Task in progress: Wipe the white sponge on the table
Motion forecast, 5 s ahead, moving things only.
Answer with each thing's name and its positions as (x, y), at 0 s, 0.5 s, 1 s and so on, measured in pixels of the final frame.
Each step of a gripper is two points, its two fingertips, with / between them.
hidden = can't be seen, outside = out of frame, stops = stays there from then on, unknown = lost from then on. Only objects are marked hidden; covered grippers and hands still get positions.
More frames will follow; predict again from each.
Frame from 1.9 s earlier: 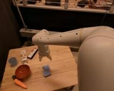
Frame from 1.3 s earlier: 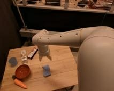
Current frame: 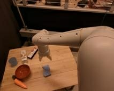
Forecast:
robot's right gripper: (40, 60)/(51, 59) (40, 60)/(51, 59) (39, 61)/(50, 59) (39, 63)/(50, 60) (41, 66)/(51, 64) (42, 69)/(52, 67) (45, 70)/(49, 69) (46, 70)/(47, 69) (45, 70)/(46, 70) stops

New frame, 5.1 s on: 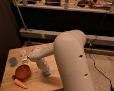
blue sponge: (46, 71) (45, 70) (43, 68) (42, 66) (41, 63) (41, 62) (40, 61) (41, 60) hidden hidden hidden
robot's right gripper: (45, 70)/(45, 70) (44, 69)/(44, 69) (42, 66)/(42, 65) (40, 65)/(41, 64) (40, 62)/(40, 61) (40, 59)/(40, 59) (40, 59)/(40, 59) (41, 57)/(41, 57) (45, 56)/(46, 55) (51, 57)/(51, 56) (56, 60)/(57, 59)

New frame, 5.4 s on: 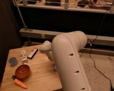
blue sponge: (57, 66) (56, 70) (53, 74) (49, 77) (44, 76) (40, 74) (38, 70) (39, 66) (40, 62) hidden hidden
robot's right gripper: (56, 63)/(57, 63) (55, 67)/(56, 67) (52, 71)/(52, 71) (46, 75)/(47, 75) (40, 74)/(41, 73) (37, 71)/(38, 71) (36, 66)/(37, 66) (37, 62)/(38, 62) (38, 58)/(39, 58) (43, 54)/(43, 54) (49, 54)/(49, 54)

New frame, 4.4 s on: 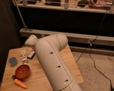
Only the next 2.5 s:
robot's right gripper: (42, 55)/(42, 54) (47, 54)/(48, 54) (55, 55)/(56, 55) (57, 58)/(58, 57) (57, 62)/(58, 62) (58, 65)/(59, 64)

